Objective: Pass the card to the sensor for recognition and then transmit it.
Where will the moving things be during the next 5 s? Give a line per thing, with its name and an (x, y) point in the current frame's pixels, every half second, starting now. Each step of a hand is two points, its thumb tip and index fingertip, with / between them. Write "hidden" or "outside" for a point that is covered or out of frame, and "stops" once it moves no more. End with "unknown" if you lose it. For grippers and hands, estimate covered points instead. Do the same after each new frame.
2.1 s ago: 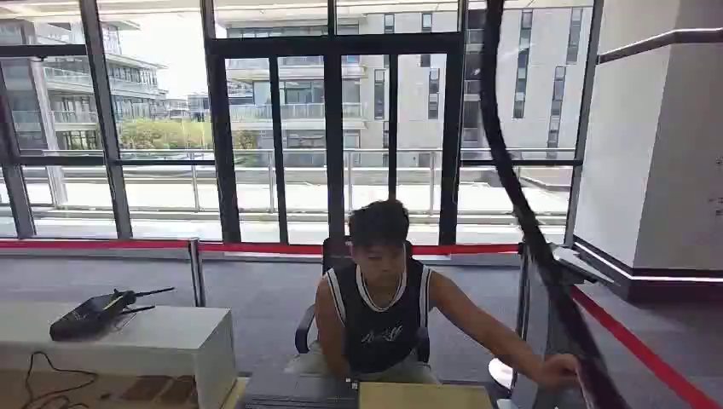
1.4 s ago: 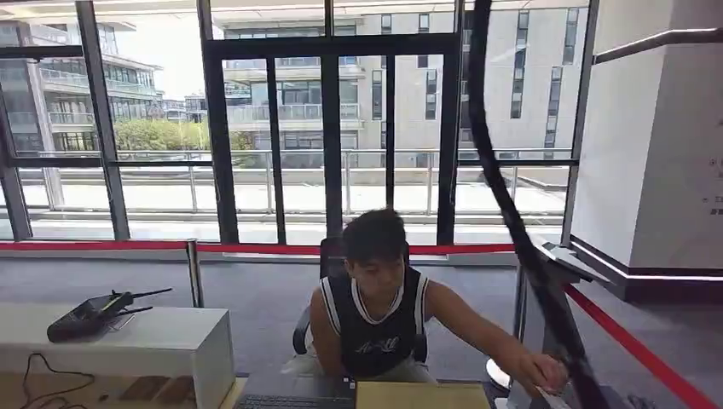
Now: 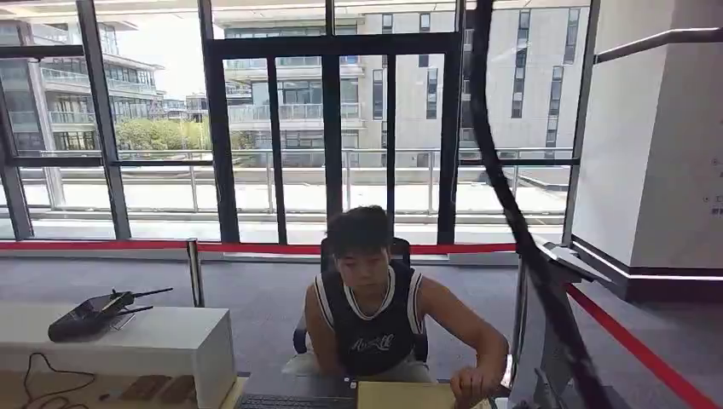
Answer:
small card: hidden hidden hidden hidden hidden hidden hidden hidden hidden (470, 391) (441, 393)
human hand on the left: outside (355, 377)/(348, 384) (346, 350)/(341, 363) (310, 324)/(298, 330) (314, 324)/(307, 332) (315, 325)/(310, 334) (310, 333)/(304, 345) stops
human hand on the right: (459, 400)/(468, 407) (430, 398)/(439, 405) (412, 343)/(417, 354) (412, 331)/(419, 341) (413, 333)/(419, 345) (413, 330)/(420, 340) (412, 344)/(418, 355) (413, 345)/(419, 357) (426, 340)/(430, 351) (446, 394)/(473, 384) (432, 387)/(448, 379)
five-fingered robot hand: (517, 407)/(538, 372) outside outside outside outside outside outside outside outside (433, 407)/(474, 349) (404, 400)/(450, 341)

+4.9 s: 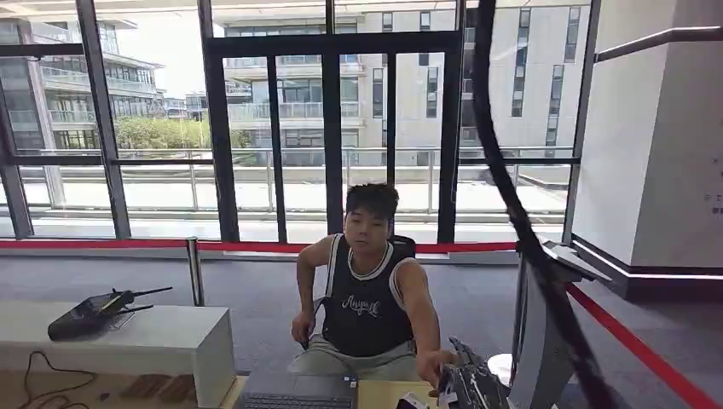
small card: (444, 392) (429, 395) hidden hidden hidden hidden hidden hidden hidden hidden hidden
human hand on the right: (435, 386)/(452, 377) (421, 389)/(435, 386) (464, 401)/(478, 406) (463, 403)/(476, 407) (453, 405)/(468, 407) stops
five-fingered robot hand: (404, 399)/(452, 339) (402, 406)/(444, 350) (398, 407)/(424, 381) outside outside outside outside outside outside outside outside

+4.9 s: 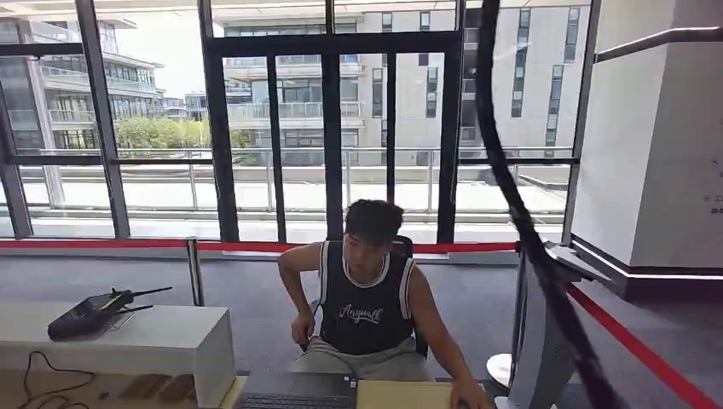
small card: hidden hidden hidden hidden hidden hidden (428, 395) (402, 399) (398, 400) (397, 350) (371, 322)
human hand on the right: (453, 405)/(472, 407) (453, 405)/(472, 407) (453, 405)/(472, 407) (453, 405)/(472, 407) (452, 403)/(472, 407) (436, 384)/(455, 397) (411, 373)/(425, 383) (396, 391)/(406, 391) (392, 393)/(403, 401) (396, 344)/(400, 356) (373, 319)/(368, 328)
five-fingered robot hand: outside outside outside outside outside outside (393, 395)/(439, 330) (369, 396)/(416, 337) (367, 402)/(413, 350) (375, 404)/(418, 343) outside

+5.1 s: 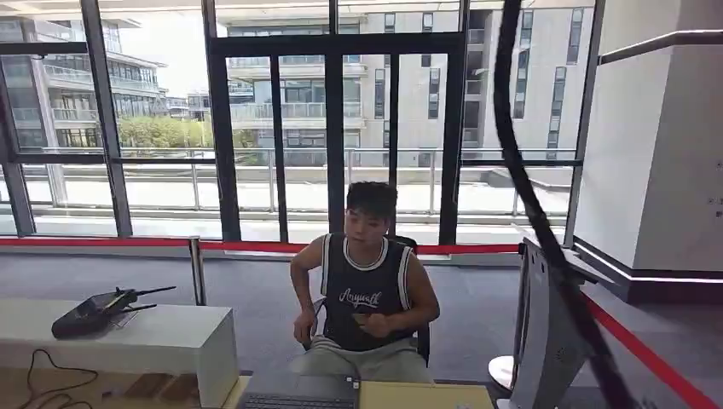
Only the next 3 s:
small card: (364, 320) (365, 331) (334, 310) (324, 278) (329, 286) (331, 301) (341, 317)
human hand on the left: (313, 331)/(307, 343) (312, 336)/(306, 346) (304, 324)/(299, 335) (307, 297)/(307, 307) (323, 280)/(327, 289) (327, 294)/(329, 304) (340, 310)/(339, 323)
human hand on the right: (367, 317)/(360, 325) (369, 329)/(359, 333) (337, 308)/(326, 312) (330, 276)/(328, 283) (334, 280)/(336, 288) outside outside

